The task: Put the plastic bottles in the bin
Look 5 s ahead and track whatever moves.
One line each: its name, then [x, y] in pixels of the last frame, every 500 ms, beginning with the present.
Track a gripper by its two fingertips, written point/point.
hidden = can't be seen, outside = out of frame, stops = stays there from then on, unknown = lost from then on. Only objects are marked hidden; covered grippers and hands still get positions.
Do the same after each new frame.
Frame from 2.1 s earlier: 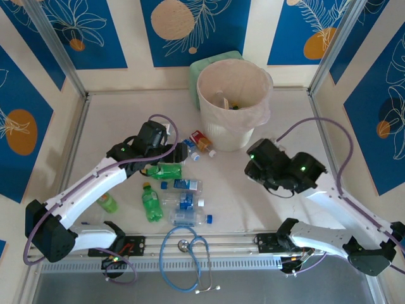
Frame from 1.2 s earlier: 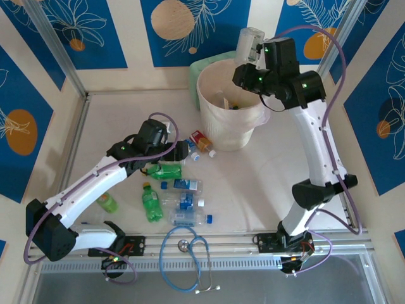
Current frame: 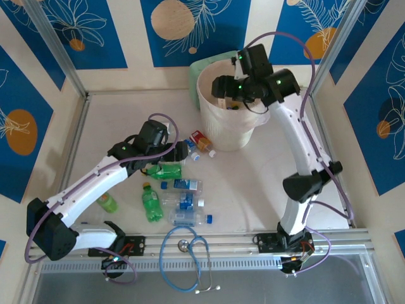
clear bottle with blue cap: [190, 218] [190, 218] [190, 218] [190, 218] [191, 218] [192, 218] [191, 217] [187, 204] [206, 139] [236, 81] [234, 78]
blue-label water bottle with white cap: [182, 201] [182, 201] [182, 201] hidden hidden hidden hidden [184, 193] [185, 201] [185, 210] [185, 212]
blue-label bottle with blue cap: [182, 185] [182, 185] [182, 185] [182, 185] [182, 185] [182, 184] [183, 179] hidden [184, 175] stops
robot's left gripper: [166, 150]/[184, 149] [152, 155]/[170, 151] [149, 159]/[166, 153] [148, 162]/[164, 154] [149, 161]/[165, 153] [148, 163]/[164, 155] [148, 163]/[163, 155] [148, 162]/[163, 155] [148, 159]/[163, 151] [150, 157]/[164, 149] [153, 158]/[168, 151]
robot's right gripper: [216, 91]/[234, 93] [196, 175]/[214, 164] [182, 222]/[196, 206] [180, 227]/[193, 210] [181, 224]/[194, 207] [184, 224]/[196, 208] [189, 219]/[197, 208] [185, 210]/[193, 200] [196, 145]/[207, 140] [235, 72]/[246, 76] [233, 71]/[243, 75]

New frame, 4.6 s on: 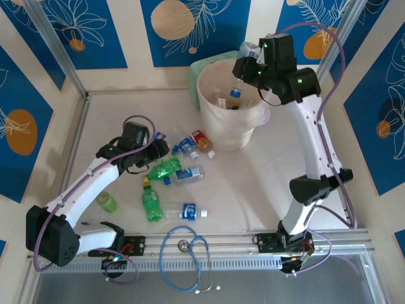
clear bottle with blue cap: [244, 68] [231, 82] hidden hidden hidden hidden hidden hidden hidden hidden hidden
blue-label water bottle with white cap: [185, 212] [185, 212] [185, 210] [185, 208] [185, 211] [184, 211] [183, 210] [182, 209] [194, 193] [201, 175] [203, 169]
robot's left gripper: [150, 157]/[165, 149] [154, 158]/[169, 152] [161, 156]/[177, 153] [181, 167]/[197, 175] [189, 193]/[199, 209] [188, 200]/[196, 221] [187, 201]/[194, 221] [189, 203]/[194, 217] [199, 188]/[205, 201] [204, 162]/[213, 171] [208, 157]/[216, 166]
robot's right gripper: [238, 69]/[248, 73] [231, 73]/[241, 78] [221, 77]/[238, 84] [234, 89]/[253, 94] [244, 128]/[263, 132] [250, 132]/[269, 139] [254, 133]/[272, 141] [260, 131]/[276, 140] [264, 131]/[278, 140] [239, 136]/[249, 142] [217, 146]/[228, 148]

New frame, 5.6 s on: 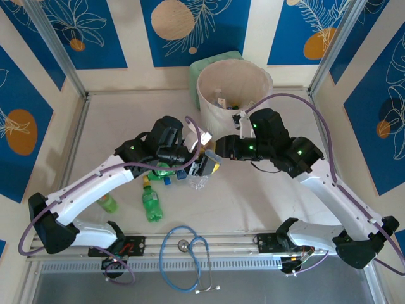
blue-label water bottle with white cap: [203, 167] [221, 136] [240, 105] [252, 88] [239, 106] [234, 108] stops
green bottle with yellow cap: [151, 203] [151, 203] [151, 203] [151, 203] [151, 203] [151, 203] [151, 203] [151, 203] [150, 204] [153, 187] [169, 138]
robot's left gripper: [208, 156]/[216, 164] [197, 140]/[214, 152] [160, 129]/[185, 134] [151, 144]/[176, 147] [138, 167]/[163, 167] [133, 190]/[156, 187] [138, 198]/[158, 194] [139, 201]/[158, 196] [142, 202]/[156, 198] [142, 196]/[155, 191] [161, 137]/[172, 131]
robot's right gripper: [215, 147]/[221, 147] [225, 132]/[230, 133] [265, 72]/[269, 76] [270, 66]/[277, 72] [264, 67]/[276, 76] [238, 98]/[249, 101] [226, 124]/[238, 125] [227, 131]/[239, 132] [227, 132]/[239, 133] [226, 133]/[237, 134] [210, 140]/[225, 140]

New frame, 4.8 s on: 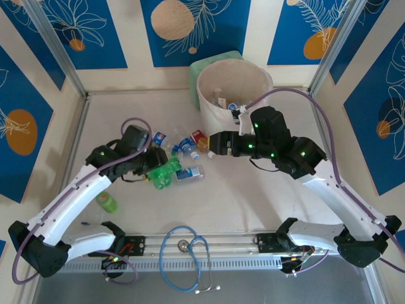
green bottle with yellow cap: [157, 169] [189, 99] [215, 80] [225, 91] stops
blue-label bottle with blue cap: [184, 175] [184, 175] [184, 175] [184, 175] [184, 175] [184, 175] [184, 175] [186, 179] [187, 183] stops
robot's left gripper: [151, 164]/[163, 159] [182, 91]/[193, 84] [212, 65]/[221, 58] [211, 71]/[224, 60] [165, 82]/[183, 74] [130, 148]/[146, 139] [129, 158]/[145, 148] [131, 162]/[146, 152] stops
robot's right gripper: [209, 141]/[223, 141] [236, 132]/[251, 134] [239, 143]/[253, 146] [239, 144]/[254, 147] [209, 155]/[226, 152] [181, 169]/[199, 161] [174, 169]/[192, 160] [174, 174]/[190, 164] [180, 188]/[195, 176] [186, 190]/[198, 180] [187, 190]/[195, 184]

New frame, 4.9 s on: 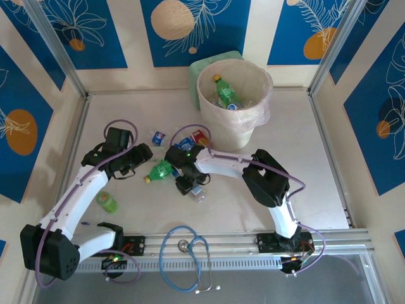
blue-label bottle with blue cap: [190, 187] [183, 174] [206, 93] [244, 75] [250, 81] [243, 92] hidden [240, 93] stops
green bottle with yellow cap: [163, 168] [163, 168] [163, 168] [163, 168] [163, 168] [163, 168] [163, 169] [164, 170] [169, 177] [172, 176] [173, 158]
robot's left gripper: [133, 164]/[147, 154] [133, 165]/[147, 155] [133, 165]/[148, 156] [136, 165]/[151, 156] [138, 165]/[153, 156] [140, 167]/[155, 158] [151, 167]/[166, 160] [160, 164]/[177, 164] [163, 171]/[181, 175] [165, 177]/[179, 180] [172, 161]/[186, 161]
robot's right gripper: [187, 190]/[196, 183] [182, 178]/[190, 172] [198, 99]/[209, 97] [237, 73]/[248, 74] [243, 76]/[257, 78] [244, 80]/[263, 82] [237, 96]/[258, 97] [238, 111]/[260, 113] [239, 114]/[263, 117] [242, 122]/[263, 126] [229, 129]/[249, 129]

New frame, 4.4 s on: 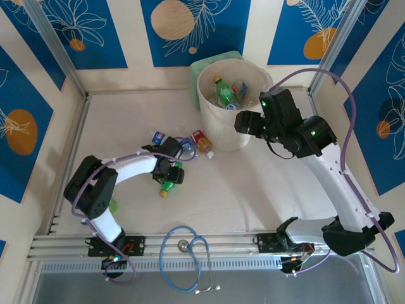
green bottle with yellow cap: [172, 178] [173, 160] [173, 142] [174, 130] [177, 129] [179, 127] [199, 102] [226, 70] [222, 80] [219, 89] [216, 97]
robot's left gripper: [165, 177]/[179, 180] [171, 164]/[185, 164] [170, 139]/[182, 133] [177, 132]/[184, 122] [180, 130]/[186, 119] [181, 130]/[187, 118] [152, 113]/[166, 99] [141, 129]/[159, 118] [142, 139]/[161, 129] [141, 145]/[159, 134] [137, 149]/[153, 137]
robot's right gripper: [242, 121]/[263, 124] [232, 127]/[252, 128] [203, 146]/[220, 141] [181, 154]/[197, 151] [181, 151]/[193, 149] [182, 148]/[188, 147] [194, 127]/[201, 127] [223, 88]/[230, 90] [218, 91]/[230, 93] [215, 91]/[230, 92] [211, 129]/[226, 127]

